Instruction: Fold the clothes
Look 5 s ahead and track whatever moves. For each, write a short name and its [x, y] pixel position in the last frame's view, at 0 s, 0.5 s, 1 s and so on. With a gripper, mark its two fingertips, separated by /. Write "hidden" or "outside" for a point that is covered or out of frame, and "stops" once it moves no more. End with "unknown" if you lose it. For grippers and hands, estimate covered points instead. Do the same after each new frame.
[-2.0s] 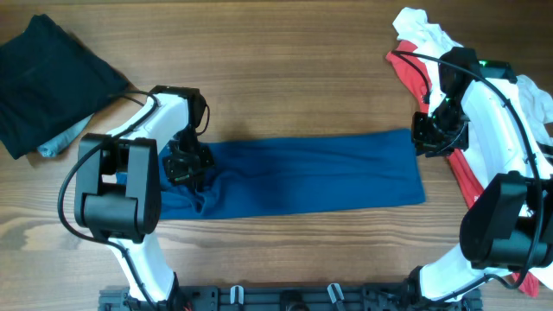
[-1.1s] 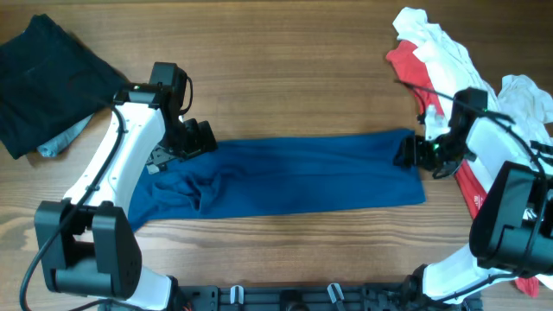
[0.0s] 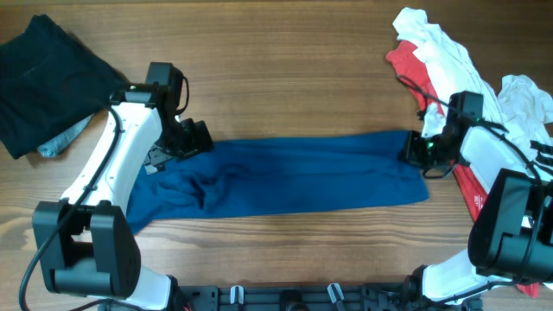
blue shirt: [279, 175] [267, 175] [255, 174] [251, 174] stops
robot's left gripper: [165, 166]/[204, 151] [135, 173]/[172, 152] [135, 177]/[173, 156] stops
robot's right gripper: [403, 155]/[404, 155] [422, 123]/[423, 124] [325, 129]/[326, 129] [287, 148]/[293, 147] [283, 155]/[296, 152] [297, 146]/[319, 138] [276, 184]/[292, 173] [270, 182]/[286, 171] [267, 145]/[288, 136] [262, 146]/[279, 138] [273, 125]/[279, 123]

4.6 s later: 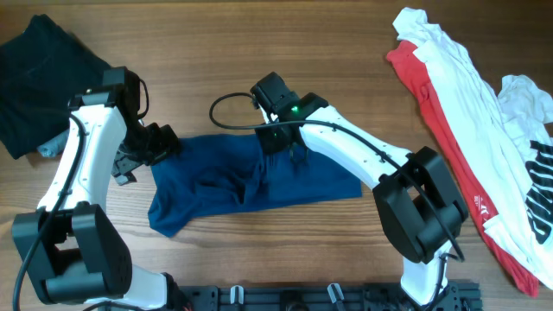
blue shirt: [251, 174] [251, 173] [251, 172] [250, 171] [245, 170] [222, 164] [205, 154] [229, 154] [239, 154] [245, 155] [243, 152]
robot's left gripper: [137, 178]/[174, 157] [137, 178]/[174, 157] [136, 180]/[175, 158] [145, 181]/[183, 165] [182, 183]/[185, 182] [137, 164]/[138, 163] [153, 131]/[154, 130] [222, 128]/[227, 126] [234, 134]/[245, 131] [238, 133]/[256, 131] [190, 114]/[213, 107]
robot's right gripper: [270, 140]/[278, 136] [267, 127]/[276, 124] [274, 131]/[291, 123] [329, 119]/[354, 117] [330, 119]/[355, 117] [329, 118]/[355, 117] [327, 129]/[351, 127] [327, 132]/[351, 130] [328, 133]/[351, 130] [325, 132]/[349, 130] [267, 147]/[289, 140]

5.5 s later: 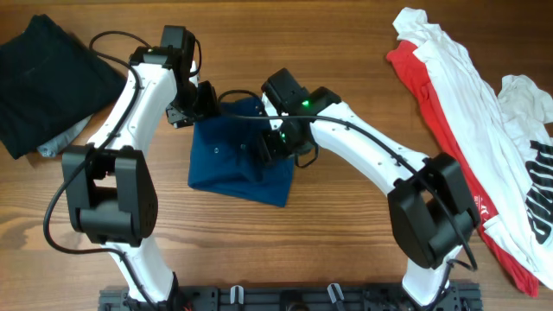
blue shirt: [243, 152] [243, 152] [243, 152] [249, 160] stops
robot's right gripper: [260, 158]/[281, 153] [255, 166]/[273, 162] [279, 171]/[279, 171] [296, 194]/[301, 193] [284, 173]/[297, 171] [288, 167]/[301, 165] [294, 164]/[299, 163] [295, 163]/[296, 163] [286, 168]/[301, 166] [285, 169]/[299, 167] [291, 168]/[292, 168]

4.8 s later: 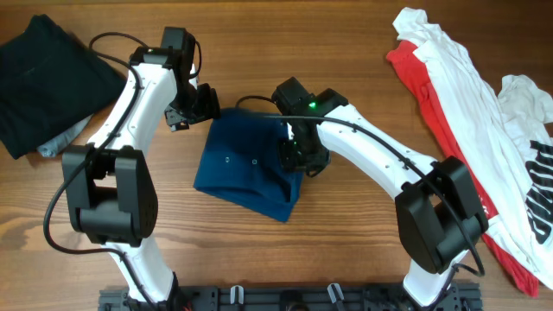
blue shirt: [251, 162] [253, 162] [256, 162] [257, 162] [257, 162] [257, 162] [258, 162] [258, 162] [258, 162] [257, 185] [266, 194]
robot's left gripper: [190, 125]/[216, 117] [189, 125]/[216, 118] [189, 126]/[216, 118] [189, 125]/[216, 117] [188, 127]/[216, 119] [188, 128]/[216, 120] [188, 125]/[216, 116] [194, 82]/[223, 74] [212, 110]/[240, 104] [197, 150]/[224, 148] [204, 190]/[218, 188]
robot's right gripper: [286, 170]/[298, 169] [321, 176]/[322, 176] [317, 184]/[327, 183] [307, 167]/[321, 166] [323, 159]/[336, 160] [321, 167]/[321, 167] [327, 177]/[332, 177] [325, 159]/[332, 159] [286, 181]/[293, 180] [280, 198]/[287, 198] [297, 164]/[304, 164]

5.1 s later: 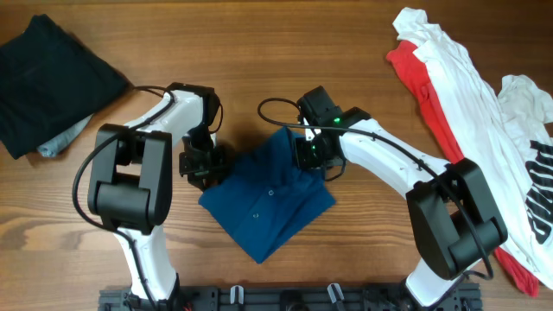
blue shirt: [268, 194] [268, 194] [268, 194] [271, 196] [274, 191] [255, 160] [215, 116] [202, 98] [205, 98] [206, 97] [203, 86]
robot's left gripper: [206, 190]/[220, 188] [183, 146]/[219, 133] [225, 142]/[253, 131] [249, 163]/[273, 153] [268, 168]/[268, 168] [224, 107]/[225, 106] [150, 57]/[151, 56] [166, 59]/[167, 58] [171, 58]/[172, 58] [179, 57]/[180, 56] [165, 42]/[165, 42]
robot's right gripper: [300, 165]/[308, 164] [304, 159]/[313, 158] [309, 160]/[319, 159] [327, 154]/[337, 155] [349, 142]/[360, 144] [353, 145]/[364, 147] [356, 149]/[367, 151] [356, 149]/[368, 151] [307, 131]/[318, 130] [256, 78]/[275, 67] [247, 88]/[268, 74]

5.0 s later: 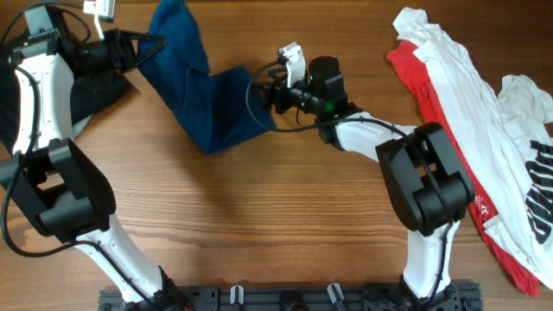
blue shirt: [203, 86] [203, 88] [205, 99] [204, 105] [204, 112] [200, 113] [199, 113] [202, 115] [205, 123] [208, 132] [210, 138]
robot's left gripper: [165, 42]/[165, 42] [169, 53]/[170, 53] [175, 72]/[175, 72] [175, 75]/[175, 75] [170, 92]/[171, 92] [158, 89]/[162, 90] [152, 87]/[161, 87] [166, 86]/[175, 87] stops
robot's right gripper: [247, 88]/[268, 74] [247, 98]/[266, 86] [243, 95]/[266, 78] [245, 99]/[269, 88] [256, 103]/[283, 98] [270, 105]/[302, 98] [284, 105]/[302, 99] [259, 98]/[259, 98] [256, 118]/[256, 118] [261, 151]/[262, 151] [254, 179]/[259, 178]

